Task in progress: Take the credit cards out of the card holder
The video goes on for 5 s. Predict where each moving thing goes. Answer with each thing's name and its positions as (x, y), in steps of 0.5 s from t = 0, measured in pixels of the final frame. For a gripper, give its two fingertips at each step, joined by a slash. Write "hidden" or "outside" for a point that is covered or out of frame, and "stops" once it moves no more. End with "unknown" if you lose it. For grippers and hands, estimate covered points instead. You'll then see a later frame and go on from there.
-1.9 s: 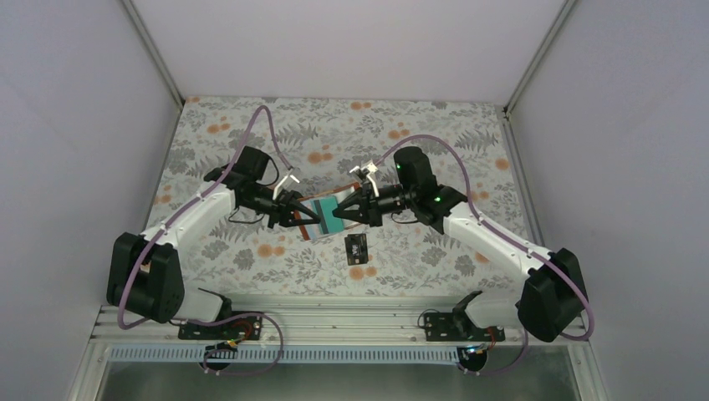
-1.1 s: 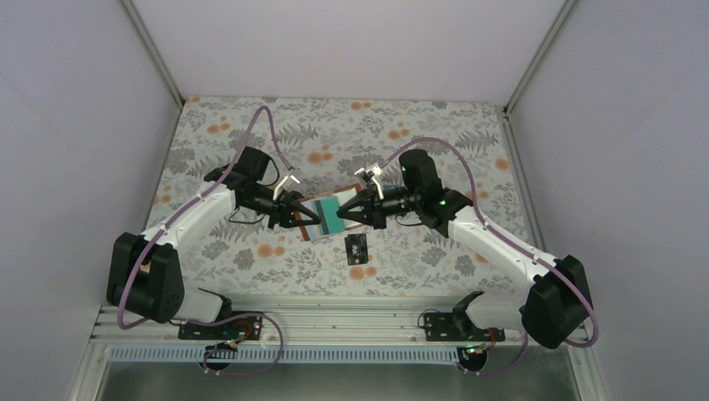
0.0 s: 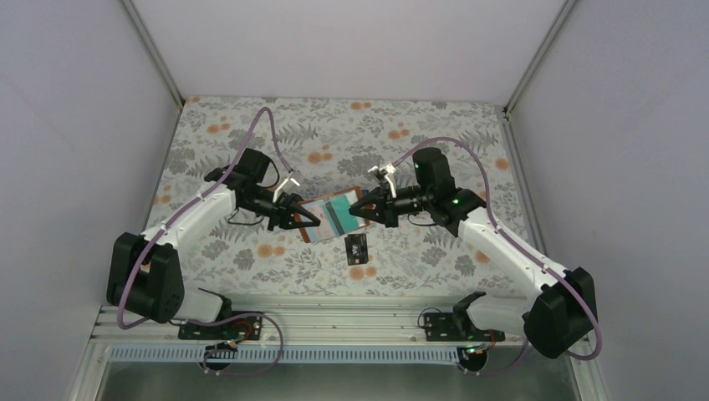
brown card holder: (335, 214) (333, 212) (330, 212) (330, 213) (331, 214) (334, 212) (336, 212) (338, 210) (334, 199) (327, 187) (327, 187)
teal card: (343, 213) (335, 211) (330, 215) (330, 216) (330, 218) (333, 215) (340, 213) (364, 200) (393, 186) (393, 197) (396, 197)
robot's left gripper: (320, 220)/(319, 222) (322, 218)/(320, 223) (322, 219)/(321, 221) (322, 221)/(321, 223) (320, 222)/(320, 224) (322, 221)/(320, 224) (322, 222)/(321, 224) (321, 223)/(320, 224) (317, 202)/(317, 204) (312, 195)/(313, 196) (311, 195)/(312, 196)
robot's right gripper: (351, 210)/(351, 210) (345, 208)/(345, 208) (339, 212)/(339, 209) (342, 212)/(343, 209) (335, 217)/(336, 214) (336, 216)/(336, 215) (344, 213)/(344, 213) (366, 203)/(366, 202) (412, 180)/(413, 180) (420, 188)/(421, 188) (403, 193)/(403, 192)

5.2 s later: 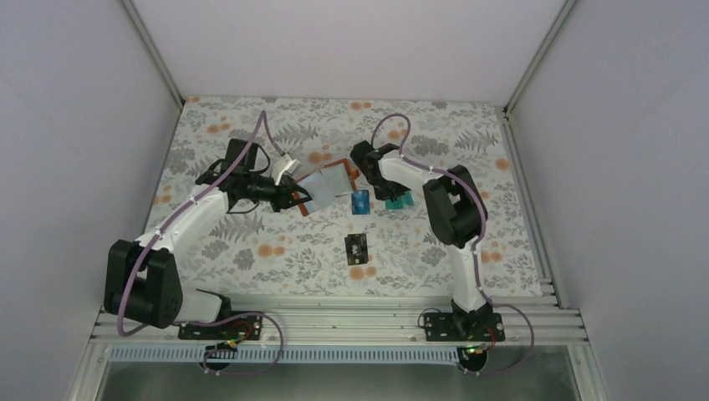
brown card holder: (327, 187) (327, 187) (327, 187) (326, 188) (324, 188) (324, 188) (325, 188) (324, 194) (325, 204) stops
pale pink card: hidden hidden hidden hidden hidden hidden (315, 193) (316, 198) (319, 206) stops
robot's left gripper: (311, 194)/(312, 196) (311, 194)/(312, 196) (311, 195)/(312, 197) (312, 196)/(313, 197) (313, 197)/(313, 198) (312, 197)/(313, 199) (308, 195)/(309, 196) (311, 198)/(312, 199) (316, 212)/(316, 214) stops
robot's right gripper: (401, 191)/(402, 191) (393, 192)/(395, 191) (377, 185)/(392, 183) (376, 150)/(393, 145) (317, 209)/(339, 192) (337, 185)/(355, 177) (368, 178)/(387, 171) (319, 210)/(326, 201) (327, 208)/(328, 206) (332, 207)/(332, 206) (336, 208)/(337, 203)

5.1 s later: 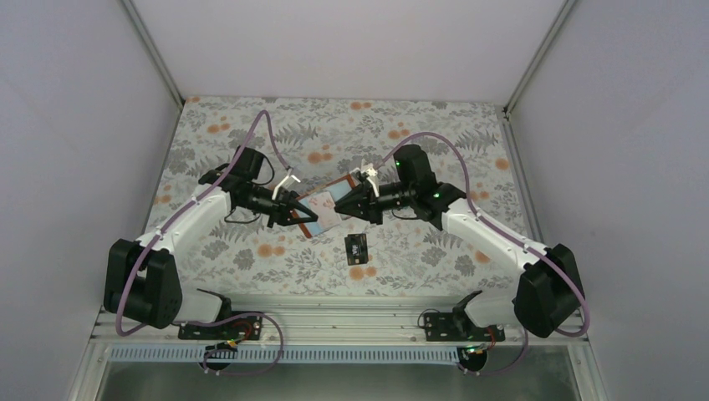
brown card holder: (330, 205) (330, 205) (330, 205) (331, 205) (332, 205) (332, 204) (331, 199) (331, 197) (331, 197) (318, 196) (309, 206)
pale pink card: (323, 209) (330, 207) (335, 205) (337, 204) (370, 185) (406, 167) (398, 217) (399, 242) stops
robot's left gripper: (317, 216)/(317, 217) (318, 214)/(317, 216) (318, 214)/(317, 215) (318, 214)/(317, 216) (317, 214)/(317, 216) (318, 209)/(318, 210) (317, 204)/(317, 205) (317, 203)/(317, 205) (317, 203)/(317, 205) (307, 189)/(308, 190) (269, 184)/(294, 190)
robot's right gripper: (336, 208)/(336, 206) (341, 205)/(341, 204) (350, 199)/(350, 198) (347, 204)/(347, 203) (343, 208)/(344, 207) (414, 167)/(415, 167) (399, 226)/(400, 227) (397, 243)/(401, 244) (386, 178)/(412, 176) (383, 174)/(408, 172) (429, 158)/(454, 167)

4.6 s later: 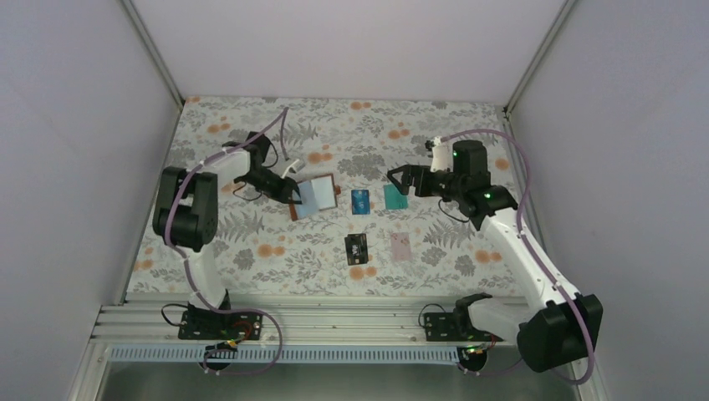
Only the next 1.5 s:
robot's left gripper: (303, 201)/(305, 202) (243, 155)/(272, 161) (217, 172)/(251, 178) (218, 174)/(252, 179)
robot's right gripper: (389, 173)/(414, 174) (450, 150)/(477, 162) (455, 182)/(486, 190) (437, 172)/(470, 172)

